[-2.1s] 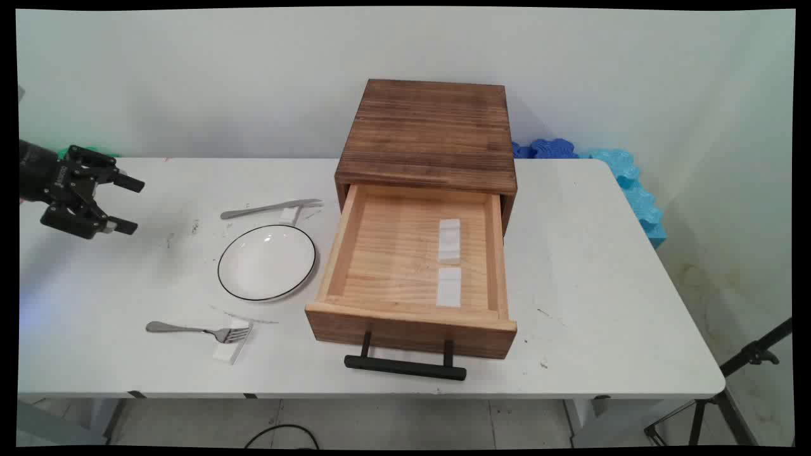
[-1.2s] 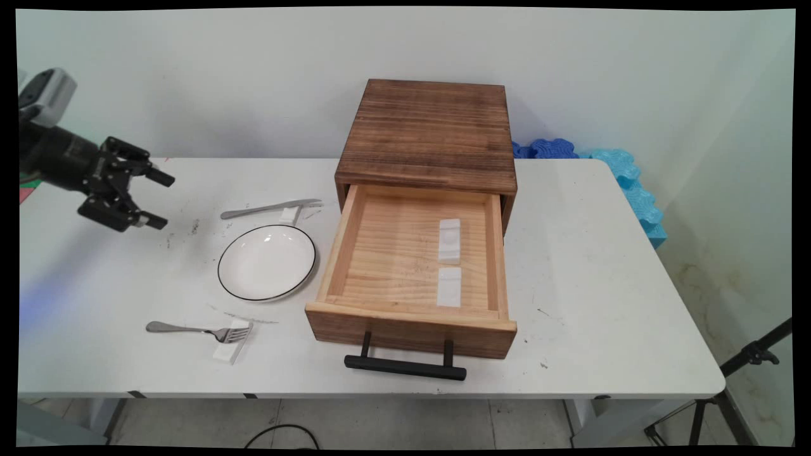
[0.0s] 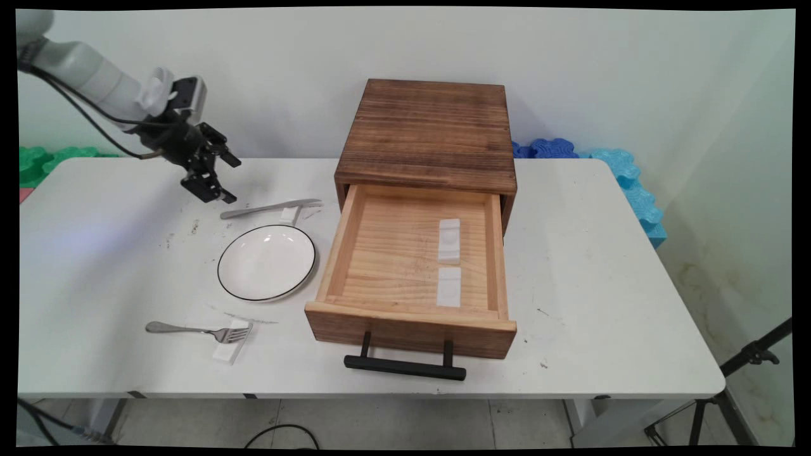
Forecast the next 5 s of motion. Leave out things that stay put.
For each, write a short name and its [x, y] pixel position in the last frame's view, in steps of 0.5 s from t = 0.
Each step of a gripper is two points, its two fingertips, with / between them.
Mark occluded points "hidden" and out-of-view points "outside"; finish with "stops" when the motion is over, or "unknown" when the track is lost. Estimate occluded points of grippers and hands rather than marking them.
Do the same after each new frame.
silver table knife: [271, 208] [271, 208] [271, 208] [271, 208] [271, 208] [271, 207] [270, 206] [264, 202] [255, 194] [256, 186] [276, 179]
black robot gripper: [239, 163]/[234, 200] [252, 171]/[247, 206] [264, 179]/[259, 212] [271, 184]/[265, 215] [274, 186]/[269, 217] [275, 191]/[271, 216] [275, 199]/[272, 211] [271, 199]/[268, 205] [263, 191]/[260, 198] [263, 184]/[260, 191] [283, 177]/[279, 185]

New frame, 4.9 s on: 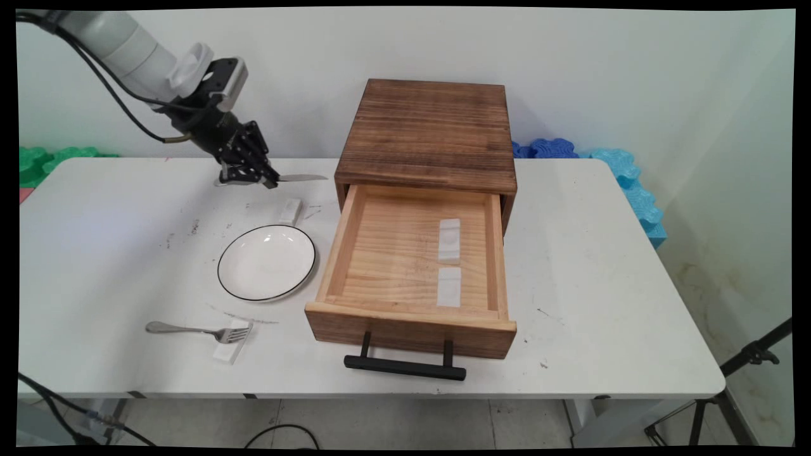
silver table knife: [271, 179] [305, 180] [346, 184] [384, 190] [405, 196] [417, 204] [427, 211] [424, 217] [424, 224] [424, 230] [423, 236]
black robot gripper: [279, 177]/[275, 185] [312, 178]/[308, 187] [352, 182]/[349, 191] [389, 187]/[387, 196] [410, 194]/[409, 203] [422, 201]/[421, 209] [432, 209]/[431, 216] [431, 216]/[430, 223] [431, 222]/[430, 229] [431, 229]/[430, 235] [429, 234]/[427, 241]

